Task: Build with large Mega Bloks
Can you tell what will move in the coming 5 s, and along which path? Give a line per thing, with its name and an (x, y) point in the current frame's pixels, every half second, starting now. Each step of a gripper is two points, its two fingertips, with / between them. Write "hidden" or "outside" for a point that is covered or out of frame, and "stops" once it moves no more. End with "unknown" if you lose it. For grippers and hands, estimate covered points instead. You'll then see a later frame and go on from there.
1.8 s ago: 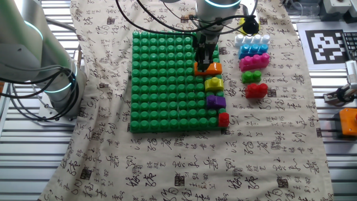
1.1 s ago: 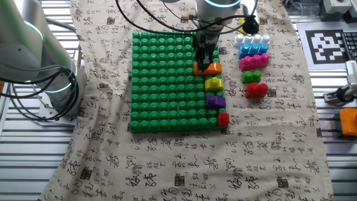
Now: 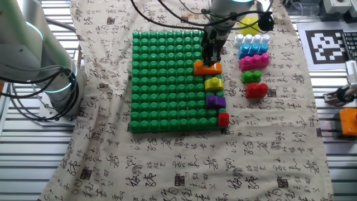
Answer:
gripper: (204, 57)/(205, 65) (204, 62)/(204, 62) (204, 63)/(204, 63) (207, 63)/(207, 63) (208, 65)/(208, 65) (209, 64)/(209, 64) (209, 64)/(209, 64) (209, 64)/(209, 64) (211, 65)/(211, 65) stops

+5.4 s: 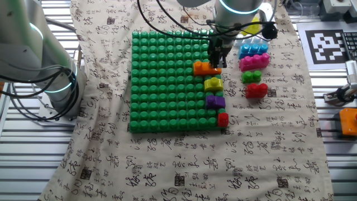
gripper: (212, 65)/(212, 65) (210, 61)/(210, 61) (212, 66)/(212, 66) (213, 65)/(213, 65) (214, 62)/(214, 62) (222, 57)/(223, 61) (224, 60)/(225, 65) (224, 56)/(225, 58) (224, 57)/(224, 57) (225, 57)/(225, 57) (232, 67)/(232, 68)

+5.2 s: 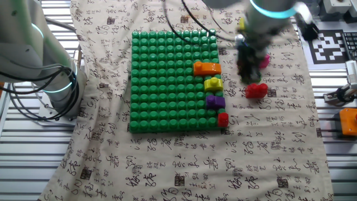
red two-stud block: (256, 90) (256, 90) (256, 90) (256, 90) (256, 90) (256, 89) (254, 80) (245, 64) (228, 47) (225, 46) (225, 46)
gripper: (246, 81)/(247, 85) (255, 82)/(259, 92) (255, 83)/(258, 93) (257, 83)/(260, 93) (257, 84)/(259, 92) (258, 85)/(259, 90) (258, 74)/(260, 79) (242, 53)/(243, 59) (225, 41)/(226, 46) stops

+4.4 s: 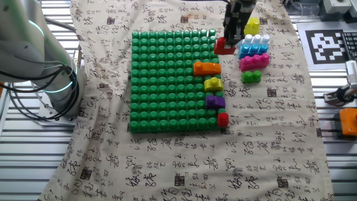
red two-stud block: (225, 46) (224, 46) (223, 46) (217, 45) (208, 46) (209, 48) (209, 50) (210, 51) stops
gripper: (226, 41)/(227, 46) (225, 41)/(226, 46) (226, 41)/(227, 46) (216, 37)/(216, 42) (209, 41)/(209, 46) (209, 43)/(210, 48) (209, 45)/(210, 49) (210, 46)/(211, 51) stops

